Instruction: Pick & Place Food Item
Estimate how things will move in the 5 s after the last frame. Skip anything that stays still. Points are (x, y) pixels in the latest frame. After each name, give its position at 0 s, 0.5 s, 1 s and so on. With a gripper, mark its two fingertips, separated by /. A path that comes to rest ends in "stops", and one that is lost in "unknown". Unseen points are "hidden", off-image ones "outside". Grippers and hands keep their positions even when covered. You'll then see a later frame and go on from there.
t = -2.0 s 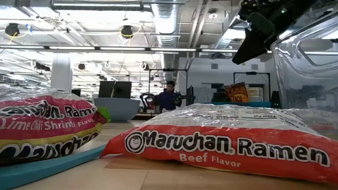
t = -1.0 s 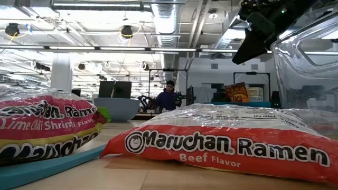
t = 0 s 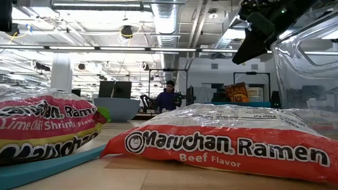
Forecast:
robot's left gripper: outside outside outside outside outside outside outside outside outside (1, 103)/(1, 103) (20, 102)/(20, 102)

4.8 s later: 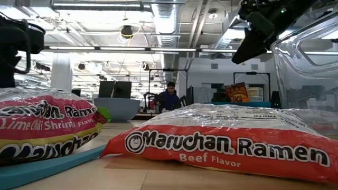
robot's left gripper: (16, 103)/(16, 103) outside outside outside outside (17, 110)/(17, 110) (21, 101)/(21, 101) (20, 104)/(28, 102) (21, 104)/(31, 102) (18, 122)/(26, 120) (29, 119)/(30, 119)

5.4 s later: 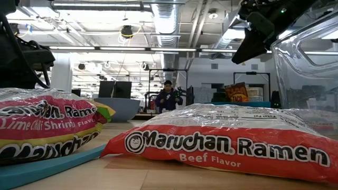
yellow ramen packet: (81, 111) (96, 107) (103, 96) (107, 83) (119, 73) (133, 73) (160, 67) (176, 65) (178, 63) stops
robot's left gripper: (37, 116)/(37, 116) (69, 95)/(69, 95) (95, 65)/(95, 65) (105, 47)/(105, 47) (119, 41)/(119, 41) (130, 46)/(130, 46) (157, 38)/(157, 38) (174, 33)/(174, 33) (175, 32)/(175, 32) stops
robot's right gripper: (233, 62)/(235, 63) (233, 62)/(235, 63) (233, 62)/(235, 63) (227, 56)/(230, 58) (219, 45)/(221, 48) (201, 41)/(202, 42) (202, 32)/(202, 35) (207, 34)/(207, 36) (208, 38)/(209, 41) (206, 38)/(208, 44) (206, 38)/(207, 43)

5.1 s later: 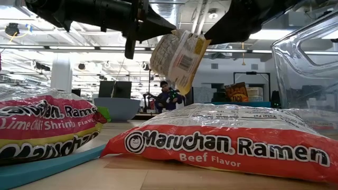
yellow ramen packet: (179, 61) (179, 60) (178, 60) (179, 60) (180, 62) (196, 68) (211, 75) (204, 71) (207, 64) (208, 64) (209, 59)
robot's left gripper: (175, 29)/(175, 29) (175, 28)/(175, 28) (175, 28)/(175, 28) (175, 29)/(175, 29) (174, 31)/(176, 27) (172, 31)/(176, 22) (172, 29)/(176, 19) stops
robot's right gripper: (206, 38)/(207, 43) (203, 39)/(205, 44) (204, 40)/(204, 43) (204, 42)/(204, 42) (204, 42)/(204, 42) (207, 46)/(207, 46) (208, 47)/(208, 47) (215, 43)/(215, 43) (220, 35)/(220, 35) (220, 35)/(220, 35) (221, 33)/(221, 33)

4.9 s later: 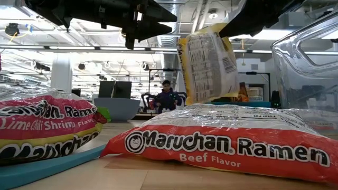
yellow ramen packet: (208, 64) (214, 38) (255, 9) (303, 21) hidden hidden hidden hidden hidden hidden hidden
robot's right gripper: (221, 35)/(221, 35) (229, 4)/(229, 4) outside outside outside outside outside outside outside outside outside

